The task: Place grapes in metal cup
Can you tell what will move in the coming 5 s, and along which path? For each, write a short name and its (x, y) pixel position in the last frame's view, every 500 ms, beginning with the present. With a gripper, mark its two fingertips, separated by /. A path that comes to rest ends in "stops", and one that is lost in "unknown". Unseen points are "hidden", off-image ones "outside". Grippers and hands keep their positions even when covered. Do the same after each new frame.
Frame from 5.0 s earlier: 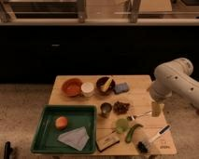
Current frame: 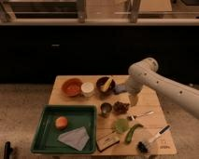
robot's right gripper: (130, 105)/(121, 87) (130, 105)/(120, 87) (130, 104)/(119, 86) (129, 102)/(118, 86) (128, 101)/(117, 85) (129, 102)/(117, 86) (129, 102)/(117, 87) (128, 108)/(118, 91) (126, 111)/(117, 94) (121, 113)/(113, 95) (118, 114)/(111, 97)

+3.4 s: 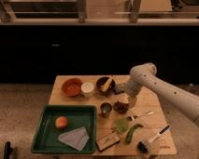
bunch of dark red grapes: (121, 108) (121, 108) (121, 108) (121, 108) (121, 107) (120, 105) (119, 104) (119, 102) (118, 101) (117, 99) (117, 97)
robot's right gripper: (129, 107)/(118, 90) (126, 111)/(117, 93) (122, 112)/(114, 95) (118, 114)/(111, 97) (119, 114)/(112, 98) (118, 112)/(113, 98) (117, 108)/(115, 102) (118, 103)/(118, 102) (119, 100)/(118, 99) (120, 98)/(119, 97) (118, 96)/(118, 95)

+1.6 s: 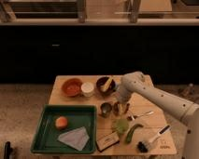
bunch of dark red grapes: (121, 108) (121, 106) (120, 105) (119, 103) (119, 102) (118, 100) (117, 99) (116, 97) (116, 96) (115, 94) (114, 92)
robot's right gripper: (118, 114)/(111, 97) (119, 114)/(112, 98) (119, 112)/(113, 99) (117, 106)/(115, 102) (118, 102)/(118, 101) (119, 99)/(119, 98) (119, 98)/(119, 97) (118, 96)/(117, 95) (115, 95)/(114, 94) (113, 94)/(112, 93) (110, 93)/(110, 92)

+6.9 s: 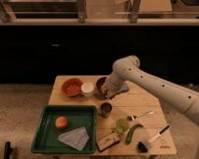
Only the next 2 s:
robot's right gripper: (105, 95)/(104, 94) (104, 95)/(103, 94) (104, 95)/(103, 94) (103, 96)/(102, 95) (103, 98)/(101, 97)

